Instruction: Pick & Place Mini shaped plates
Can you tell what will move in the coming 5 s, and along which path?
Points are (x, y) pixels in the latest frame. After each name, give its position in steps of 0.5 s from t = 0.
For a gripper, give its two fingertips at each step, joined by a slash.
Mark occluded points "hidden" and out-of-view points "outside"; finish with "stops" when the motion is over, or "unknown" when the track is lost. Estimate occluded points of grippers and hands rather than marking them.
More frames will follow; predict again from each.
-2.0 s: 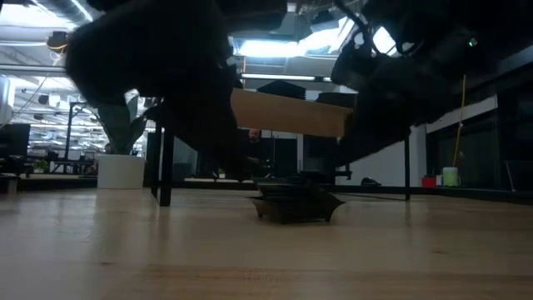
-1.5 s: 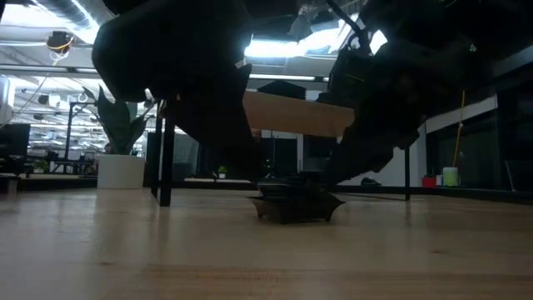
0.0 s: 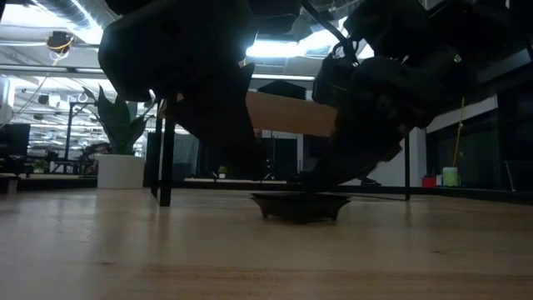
small black square plate: (301, 205) (301, 205) (303, 206) (310, 206) (310, 205) (309, 200) (311, 194) (310, 189) (309, 196) (308, 206) (308, 206)
small black square plate: (301, 208) (301, 209) (303, 209) (310, 209) (310, 209) (309, 207) (308, 203) (305, 198) (306, 202) (308, 209) (308, 209)
robot's left gripper: (258, 172)/(260, 178) (260, 170)/(259, 179) (276, 191)/(274, 196) (277, 208)/(275, 212) (285, 186)/(285, 186) (293, 205)/(293, 205) (296, 205)/(296, 205) (299, 205)/(299, 205) (301, 203)/(301, 203) (314, 182)/(314, 182) (309, 187)/(309, 188)
robot's right gripper: (301, 197)/(301, 199) (301, 198)/(301, 198) (301, 186)/(300, 187) (311, 198)/(310, 199) (309, 197)/(309, 197) (311, 181)/(310, 182) (313, 182)/(311, 183) (308, 174)/(304, 176) (309, 168)/(306, 166) (316, 175)/(312, 173) (317, 177)/(313, 175)

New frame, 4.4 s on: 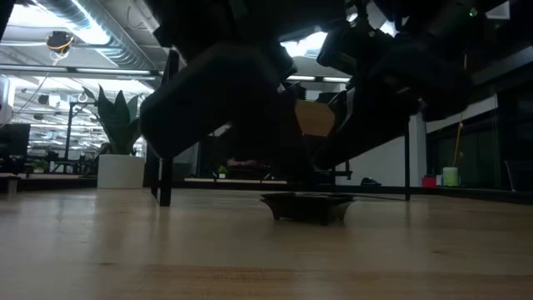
robot's left gripper: (312, 184)/(312, 184) (311, 184)/(311, 184) (309, 191)/(309, 192) (310, 198)/(310, 198) (309, 199)/(309, 199) (309, 202)/(309, 203) (312, 183)/(312, 183) (311, 190)/(311, 190) (307, 204)/(307, 204) (316, 174)/(316, 174) (306, 186)/(306, 186)
robot's right gripper: (315, 175)/(312, 173) (317, 176)/(313, 174) (318, 180)/(314, 178) (321, 185)/(318, 184) (322, 206)/(318, 204) (313, 193)/(310, 193) stops

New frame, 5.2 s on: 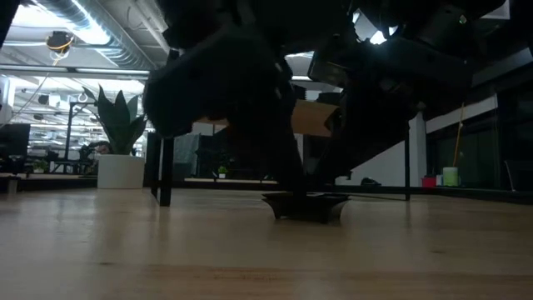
small black square plate: (306, 205) (310, 202) (310, 204) (310, 204) (310, 204) (308, 205) (306, 205) (307, 205) (308, 205) (306, 204) (306, 187)
small black square plate: (306, 208) (310, 208) (310, 208) (310, 208) (310, 208) (308, 208) (306, 209) (307, 209) (308, 209) (306, 208) (304, 192)
robot's left gripper: (305, 193)/(305, 193) (307, 209)/(307, 210) (313, 206)/(313, 206) (315, 191)/(315, 191) (319, 195)/(319, 195) (311, 197)/(311, 197) (310, 202)/(310, 203) (311, 201)/(311, 202) (309, 209)/(309, 209) (306, 205)/(306, 205) (302, 137)/(302, 137)
robot's right gripper: (312, 190)/(309, 190) (308, 187)/(306, 187) (313, 180)/(312, 177) (311, 178)/(310, 176) (311, 179)/(310, 176) (311, 178)/(310, 176) (314, 186)/(314, 185) (316, 198)/(316, 197) (317, 214)/(316, 213) (314, 211)/(314, 211) (308, 186)/(307, 186)

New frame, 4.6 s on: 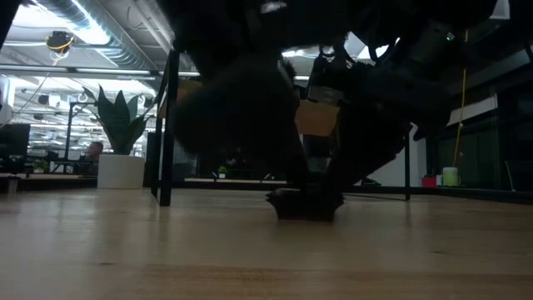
small black square plate: (305, 203) (306, 183) (312, 172) (310, 169) (309, 167) (307, 164) (306, 162) (301, 156) stops
small black square plate: (305, 208) (303, 188) (308, 179) (305, 176) (304, 175) (303, 172) (302, 170) (295, 163) (291, 163) (291, 164) (293, 170)
robot's left gripper: (308, 188)/(308, 188) (295, 135)/(295, 135) (273, 118)/(273, 118) (233, 157)/(233, 158) (237, 193)/(243, 201) (258, 193)/(271, 195) (253, 194)/(266, 198) (258, 184)/(269, 186) (264, 182)/(269, 182) (267, 177)/(267, 177) (266, 173)/(266, 173)
robot's right gripper: (314, 211)/(313, 211) (308, 174)/(308, 173) (314, 162)/(314, 162) (312, 160)/(312, 160) (312, 157)/(312, 157) (309, 153)/(309, 153) (310, 153)/(310, 153) (305, 148)/(305, 147) (304, 146)/(304, 146) (306, 147)/(303, 145) (313, 155)/(310, 153)

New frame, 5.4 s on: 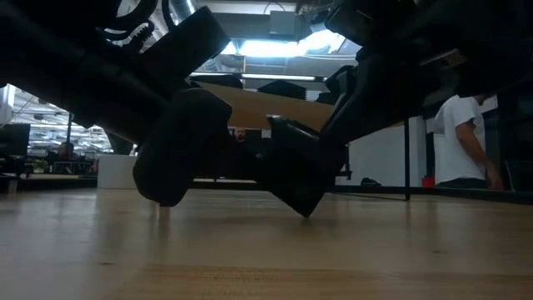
small black square plate: (305, 155) (303, 161) (306, 158) (312, 153) (314, 152) (306, 122) (296, 53) (290, 39) (287, 67) (284, 76) (282, 83)
small black square plate: (295, 175) (296, 206) (296, 217) stops
robot's left gripper: (266, 171)/(267, 171) (264, 175)/(265, 175) (273, 164)/(273, 164) (279, 170)/(279, 170) (281, 167)/(287, 166) (249, 111)/(255, 106) (229, 107)/(231, 104) (229, 113)/(231, 110) stops
robot's right gripper: (317, 158)/(314, 157) (324, 160)/(312, 157) (315, 159)/(309, 155) (311, 156)/(310, 155) (312, 157)/(311, 156) (307, 139)/(306, 140) (295, 50)/(295, 51) (294, 46)/(295, 47) (286, 75)/(288, 77) (286, 77)/(290, 81) (287, 67)/(291, 71)

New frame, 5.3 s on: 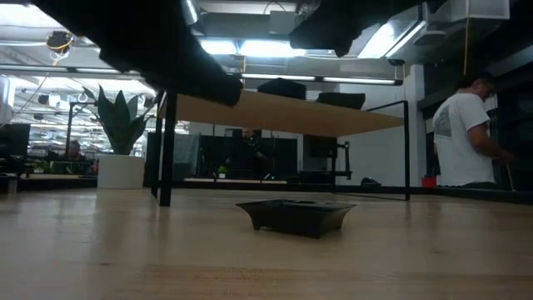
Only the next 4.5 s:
robot's left gripper: (235, 102)/(235, 97) (239, 62)/(233, 50) (162, 40)/(127, 8) (58, 28)/outside (12, 24)/outside (72, 39)/(48, 24) (107, 50)/(93, 42) (127, 59)/(115, 52) (140, 71)/(133, 64) (142, 73)/(135, 66)
robot's right gripper: (291, 43)/(292, 50) (321, 27)/(314, 40) (326, 135)/(323, 143) (323, 169)/(321, 177) (316, 171)/(316, 179) (314, 180)/(314, 189) (314, 199)/(313, 208) (313, 199)/(313, 208) (316, 201)/(315, 210) (306, 199)/(306, 208)

